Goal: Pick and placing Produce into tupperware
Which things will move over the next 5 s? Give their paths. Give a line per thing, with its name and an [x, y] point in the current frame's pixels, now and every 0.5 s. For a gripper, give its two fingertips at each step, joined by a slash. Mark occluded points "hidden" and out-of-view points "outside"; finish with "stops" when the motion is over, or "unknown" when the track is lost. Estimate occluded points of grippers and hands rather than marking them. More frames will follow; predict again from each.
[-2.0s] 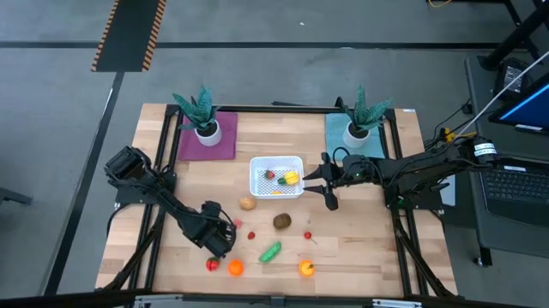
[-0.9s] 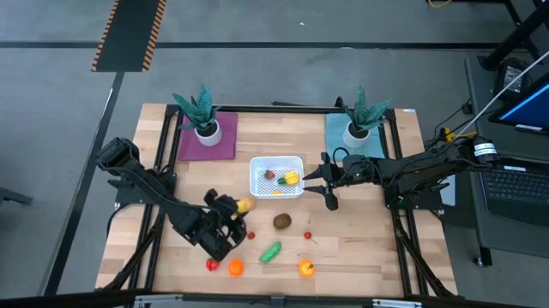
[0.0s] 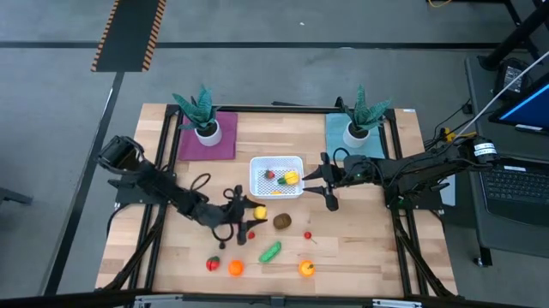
yellow lemon: [260, 212] [264, 197] [265, 187] [266, 176] [267, 166] [270, 167] [268, 166] [268, 168] [269, 171] [267, 173] [266, 176]
red strawberry: [269, 175] [269, 175] [269, 175] [269, 175] [269, 175] [269, 175] [269, 175] [269, 175] hidden [293, 169] [293, 169]
robot's left gripper: [266, 207]/[268, 218] [271, 191]/[272, 203] [274, 174]/[275, 184] [273, 162]/[273, 172] [273, 164]/[272, 173] [274, 165]/[274, 175] [269, 163]/[269, 173] [270, 166]/[270, 176] stops
robot's right gripper: [303, 189]/[302, 180] [302, 186]/[301, 177] [301, 178]/[301, 169] [300, 171]/[301, 162] stops

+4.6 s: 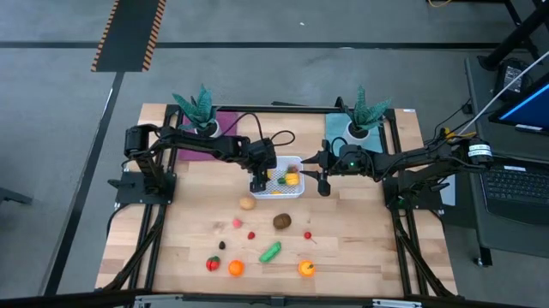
yellow lemon: [267, 174] [266, 176] [265, 179] [268, 185] [270, 187] [262, 185] stops
robot's left gripper: [269, 169]/[269, 180] [268, 168]/[269, 179] [266, 168]/[265, 180] [241, 175]/[240, 188] [234, 177]/[233, 190] [234, 179]/[233, 192] [233, 186]/[231, 199] [231, 192]/[228, 206] stops
robot's right gripper: [300, 171]/[301, 163] [300, 171]/[301, 163] [299, 172]/[300, 163] [303, 174]/[303, 165] [323, 183]/[323, 174] [326, 197]/[326, 188] [323, 218]/[325, 209] [317, 232]/[321, 223] [314, 240]/[318, 232] [311, 242]/[315, 233] [309, 242]/[313, 234]

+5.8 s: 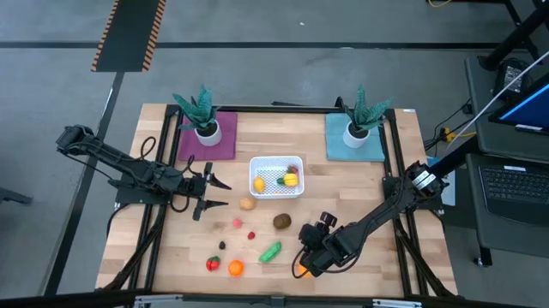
robot's right gripper: [305, 242]/[310, 232] [305, 240]/[311, 229] [305, 238]/[310, 228] [305, 237]/[308, 230] [306, 237]/[308, 231] [305, 235]/[308, 229] [298, 228]/[301, 222] [299, 208]/[301, 202] [301, 199]/[302, 192] [300, 195]/[301, 189] [298, 190]/[298, 183]

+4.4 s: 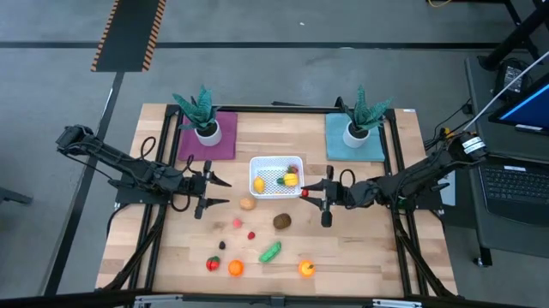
red cherry: [305, 192] [303, 189] [297, 178] [282, 171] [275, 171] [275, 173] [276, 173] [278, 173] [275, 175] [273, 177] [269, 181]
robot's right gripper: [300, 196]/[301, 189] [298, 192]/[299, 186] [292, 181]/[292, 174] [275, 174]/[276, 168] [272, 174]/[273, 168] [270, 176]/[271, 170] [275, 178]/[276, 172] [275, 177]/[275, 171] [271, 179]/[272, 173] [270, 178]/[271, 172] [270, 179]/[271, 169]

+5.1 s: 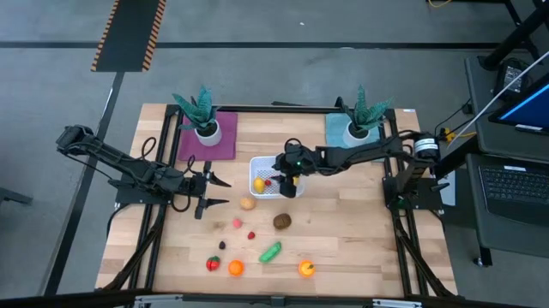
robot's left gripper: [232, 187]/[230, 201] [232, 187]/[230, 201] [236, 182]/[236, 194] [240, 183]/[240, 195] [242, 185]/[243, 197] [242, 186]/[242, 198] [242, 194]/[243, 206] [243, 194]/[243, 206] [244, 195]/[244, 207] [244, 196]/[244, 211] [247, 196]/[247, 211]
robot's right gripper: [272, 178]/[273, 168] [284, 179]/[285, 168] [297, 175]/[298, 164] [297, 166]/[299, 156] stops

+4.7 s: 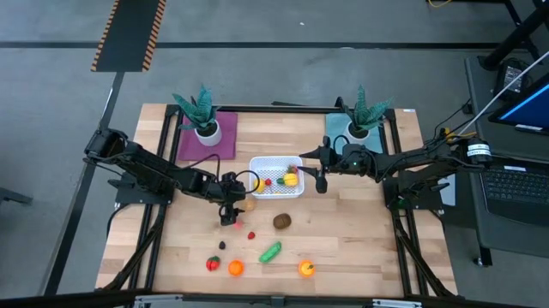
tan potato: [247, 203] [247, 203] [247, 203] [247, 203] [247, 203] [248, 203] [246, 200] [244, 197] [242, 193] [244, 192] [245, 189]
robot's left gripper: [244, 196]/[244, 211] [248, 195]/[248, 210] [247, 196]/[246, 211] [249, 195]/[248, 210] [250, 197]/[250, 209] [249, 198]/[250, 208] [248, 198]/[249, 208] [244, 195]/[245, 206] [243, 190]/[243, 202] [249, 189]/[249, 200] [248, 184]/[248, 196]
robot's right gripper: [298, 167]/[300, 156] [298, 167]/[300, 156] [298, 167]/[300, 156] [298, 167]/[300, 156] [298, 167]/[300, 156] [298, 167]/[300, 157] [298, 167]/[300, 157] [298, 167]/[300, 157] [298, 167]/[300, 157] [298, 170]/[299, 160] [303, 179]/[302, 168]

